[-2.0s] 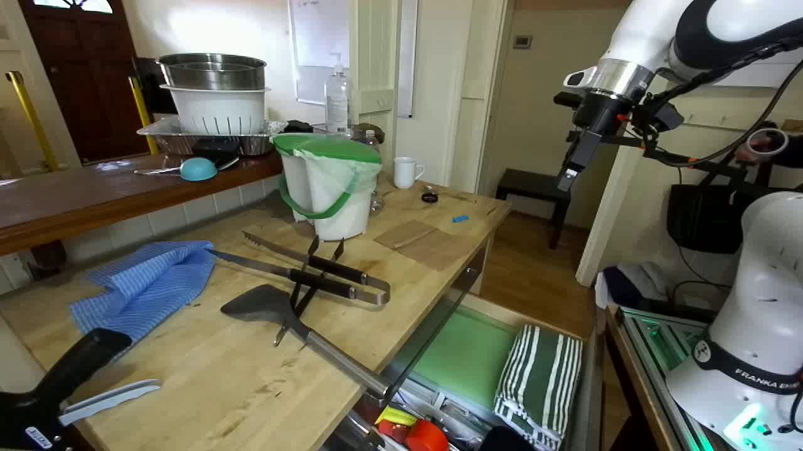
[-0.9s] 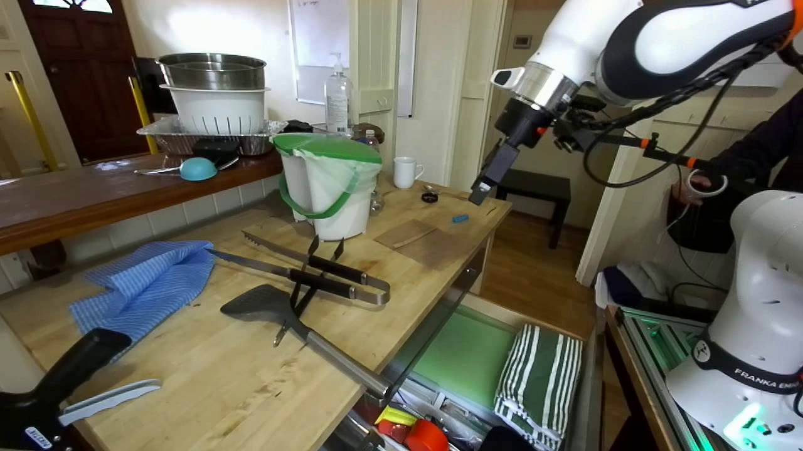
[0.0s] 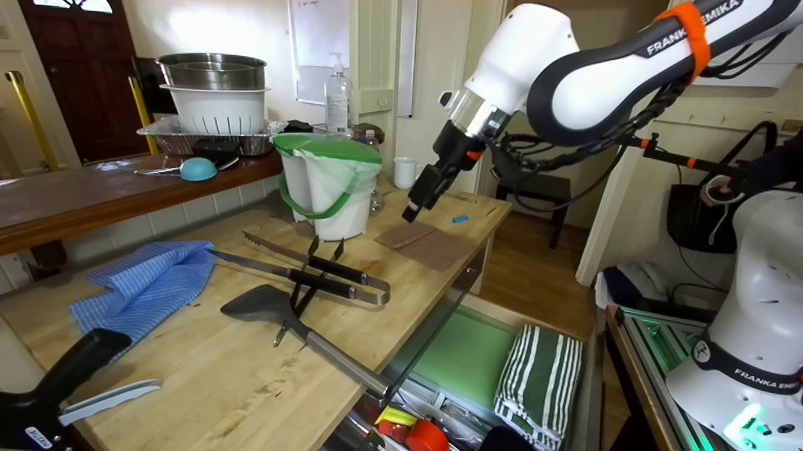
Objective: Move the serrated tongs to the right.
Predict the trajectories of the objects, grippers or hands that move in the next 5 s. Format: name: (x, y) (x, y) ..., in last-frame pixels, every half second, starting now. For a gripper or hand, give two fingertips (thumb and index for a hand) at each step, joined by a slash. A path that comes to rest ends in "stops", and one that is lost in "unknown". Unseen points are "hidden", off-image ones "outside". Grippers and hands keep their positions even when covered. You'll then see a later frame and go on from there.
serrated metal tongs with black grips: (310, 269) (310, 269) (310, 269) (310, 269) (310, 269) (310, 269) (311, 269) (310, 272) (309, 269) (315, 271) (315, 289)
human operator's hand: (724, 180)/(710, 195) (715, 178)/(703, 191) (718, 175)/(707, 187) (717, 180)/(705, 192) (713, 188)/(699, 199) (709, 189)/(694, 199) (703, 188)/(689, 198) (712, 182)/(697, 194) (730, 143)/(718, 155) (726, 184)/(712, 194) (722, 190)/(708, 200)
gripper: (425, 208)/(408, 220) (382, 225)/(357, 242) (370, 228)/(344, 245) (360, 250)/(332, 270) (342, 257)/(313, 277) (333, 269)/(302, 289) (325, 258)/(295, 273) (315, 265)/(299, 273) (307, 262)/(291, 268) (314, 260)/(298, 266) (320, 280)/(305, 288)

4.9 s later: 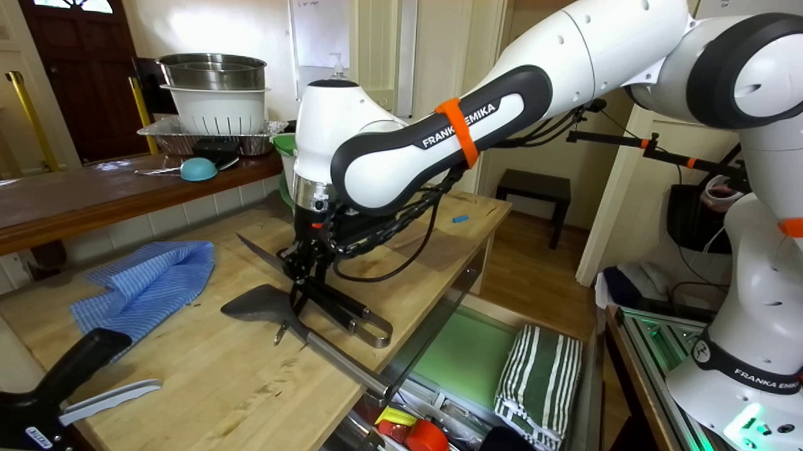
serrated metal tongs with black grips: (315, 289) (312, 289) (311, 289) (306, 280) (301, 271) (311, 256) (380, 219) (448, 183) (465, 179) (499, 185) (518, 182)
human operator's hand: (721, 190)/(708, 200) (724, 189)/(710, 199) (728, 193)/(715, 203) (734, 168)/(721, 180) (740, 143)/(727, 156) (746, 123)/(731, 138) (748, 126)/(731, 140) (750, 129)/(731, 142) (744, 131)/(727, 145) (747, 135)/(735, 149) (741, 141)/(728, 155)
gripper: (320, 280)/(305, 288) (329, 277)/(296, 295) (333, 277)/(296, 297) (326, 289)/(297, 303) (315, 289)/(297, 296) (308, 259)/(288, 263) (399, 213)/(385, 220) (451, 180)/(443, 191) (454, 187)/(445, 197) (486, 200)/(474, 204) (512, 199)/(498, 200)

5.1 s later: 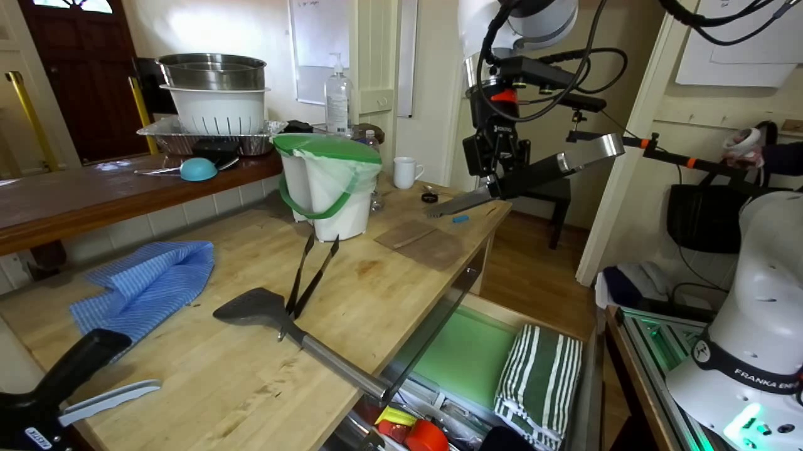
serrated metal tongs with black grips: (521, 182) (518, 185) (510, 187) (505, 186) (499, 180) (498, 176) (497, 180) (496, 183) (491, 194) (475, 188) (455, 175)
human operator's hand: (740, 142)/(726, 155) (748, 152)/(739, 167) (739, 155)/(729, 166) (733, 154)/(723, 165) (730, 152)/(720, 165) (755, 160)/(747, 176) (750, 164)/(744, 177) (750, 164)/(744, 177) (750, 166)/(743, 179) (744, 166)/(734, 180) (735, 165)/(721, 180)
gripper: (513, 199)/(499, 201) (514, 204)/(498, 206) (511, 206)/(494, 206) (507, 210)/(490, 210) (500, 201)/(483, 199) (498, 198)/(482, 196) (497, 202)/(481, 200) (497, 205)/(480, 204) (503, 203)/(472, 201) (497, 207)/(479, 206) (473, 192)/(457, 189)

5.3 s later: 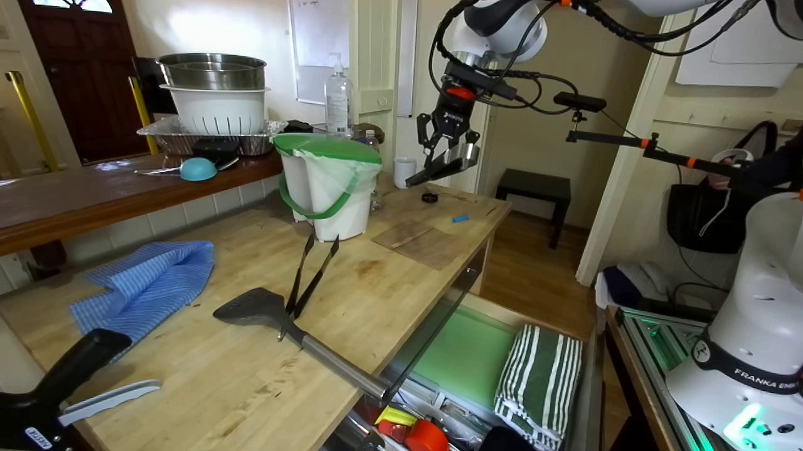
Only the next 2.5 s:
serrated metal tongs with black grips: (442, 167) (435, 181) (428, 196) (422, 209) (419, 230) (416, 244)
human operator's hand: (729, 164)/(713, 180) (736, 171)/(719, 186) (742, 178)/(725, 192) (747, 182)/(729, 196) (744, 156)/(726, 169) (755, 127)/(735, 140)
gripper: (446, 174)/(430, 169) (417, 189)/(403, 184) (428, 203)/(414, 199) (429, 214)/(415, 210) (433, 215)/(406, 209) (457, 171)/(422, 161)

